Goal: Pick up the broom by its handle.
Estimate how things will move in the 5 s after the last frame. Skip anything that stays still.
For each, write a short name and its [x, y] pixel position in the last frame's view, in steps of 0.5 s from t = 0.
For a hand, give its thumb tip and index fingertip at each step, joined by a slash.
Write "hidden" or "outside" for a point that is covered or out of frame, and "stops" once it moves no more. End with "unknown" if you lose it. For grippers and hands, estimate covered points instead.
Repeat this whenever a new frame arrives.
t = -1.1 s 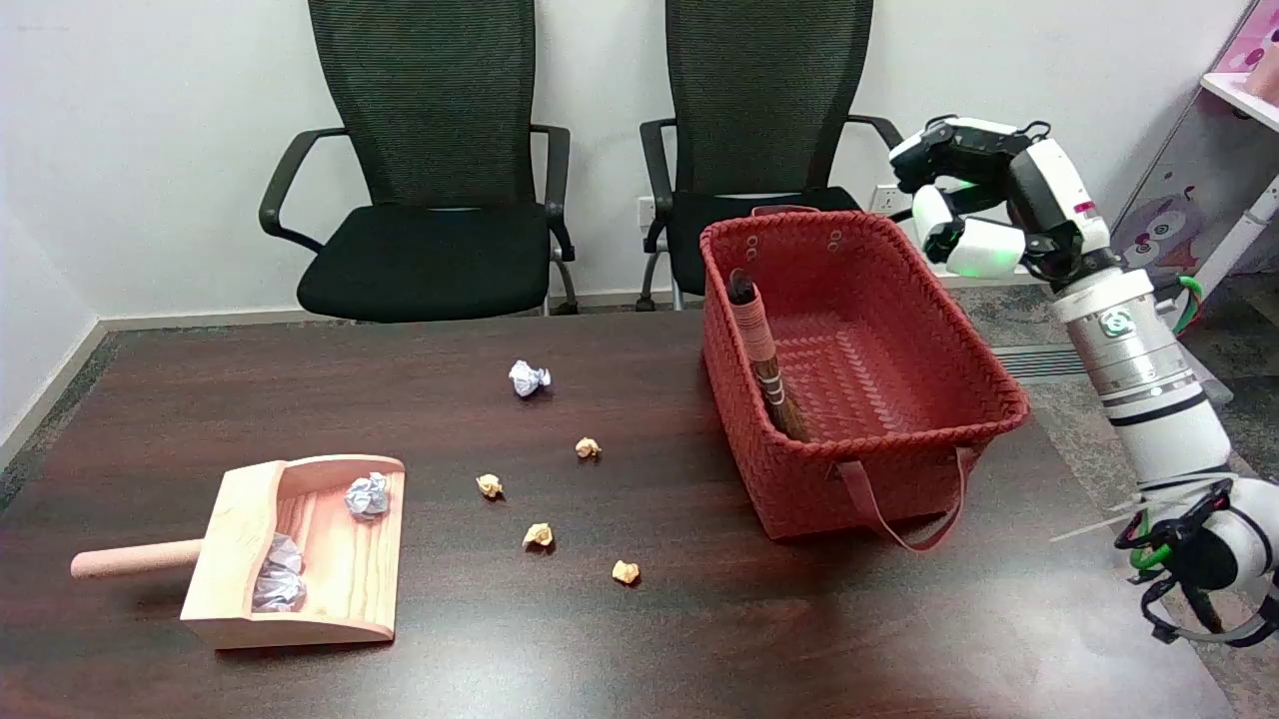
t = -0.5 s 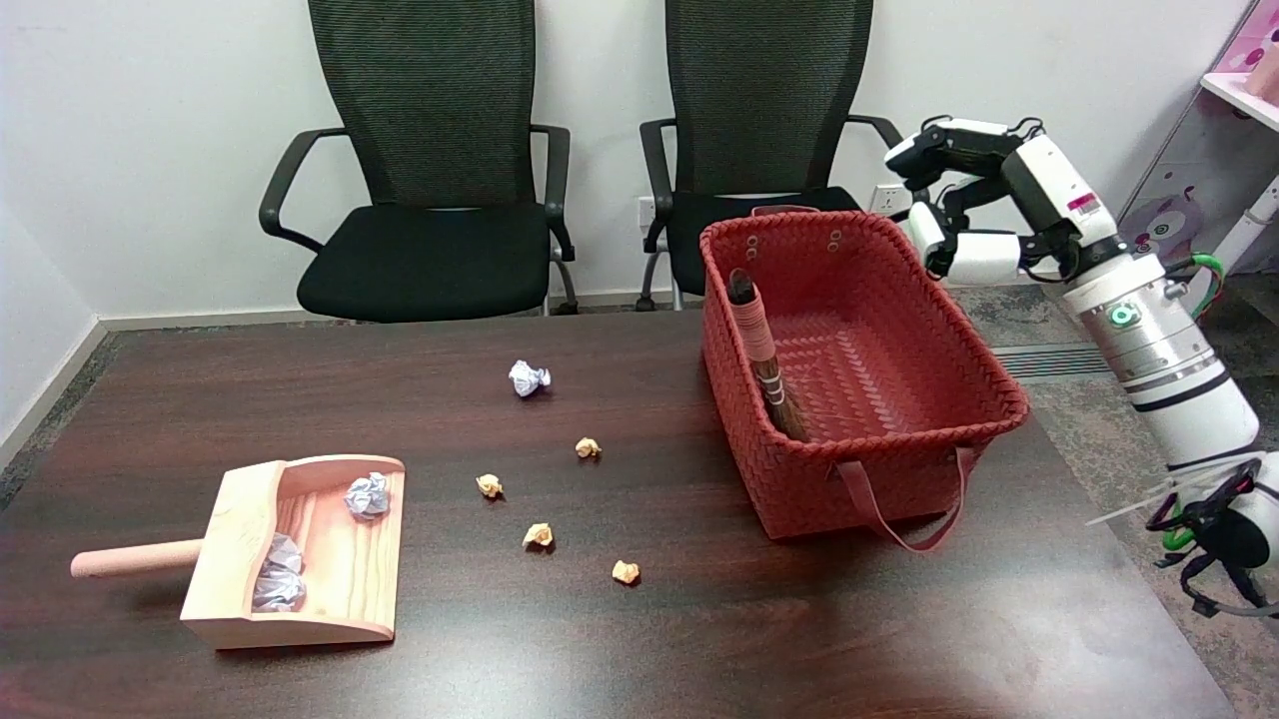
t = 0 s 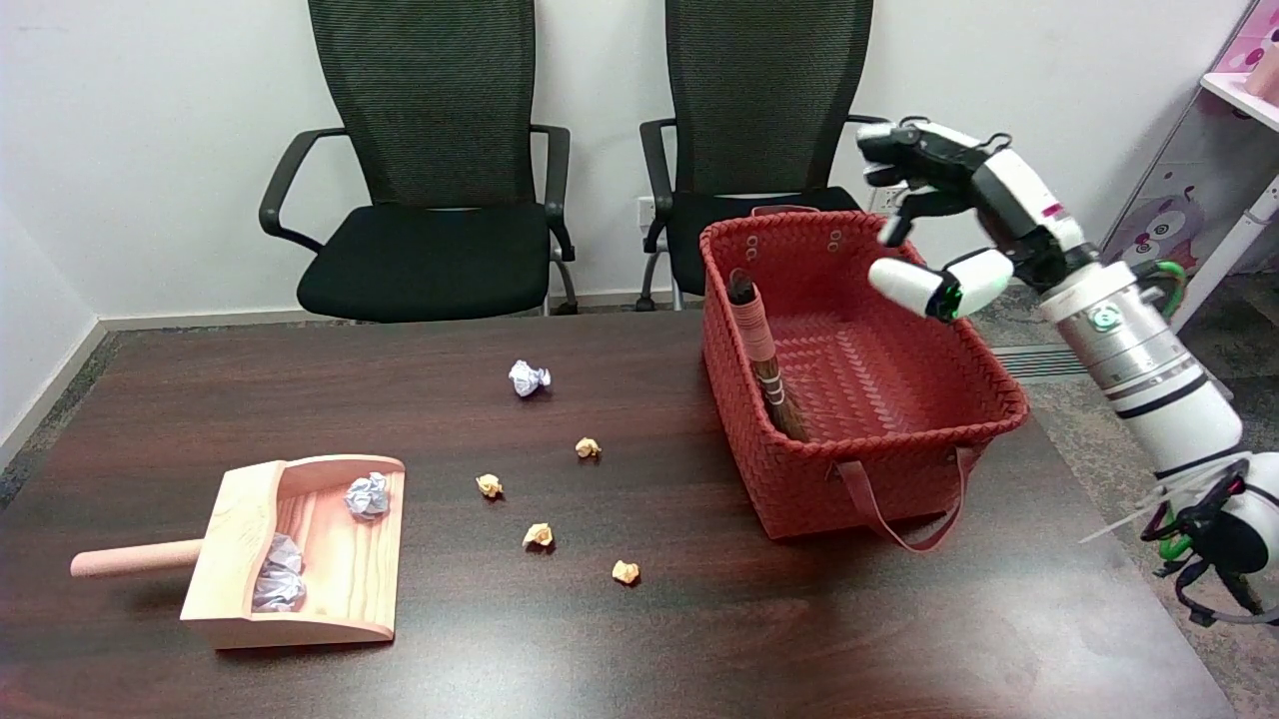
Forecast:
small broom with pink handle: [771, 367] [771, 367] [771, 367] [771, 367] [771, 367] [772, 368] [776, 370] [783, 371] [788, 361] [785, 322] [779, 286]
five-fingered robot hand: [875, 270]/[859, 136] [847, 313]/[798, 144] [838, 325]/[774, 167] [778, 321]/[731, 189] [733, 343]/[702, 209] [711, 357]/[685, 260] [701, 351]/[693, 314] [696, 335]/[713, 305] [690, 305]/[723, 284] [682, 235]/[716, 224] [677, 178]/[712, 170]

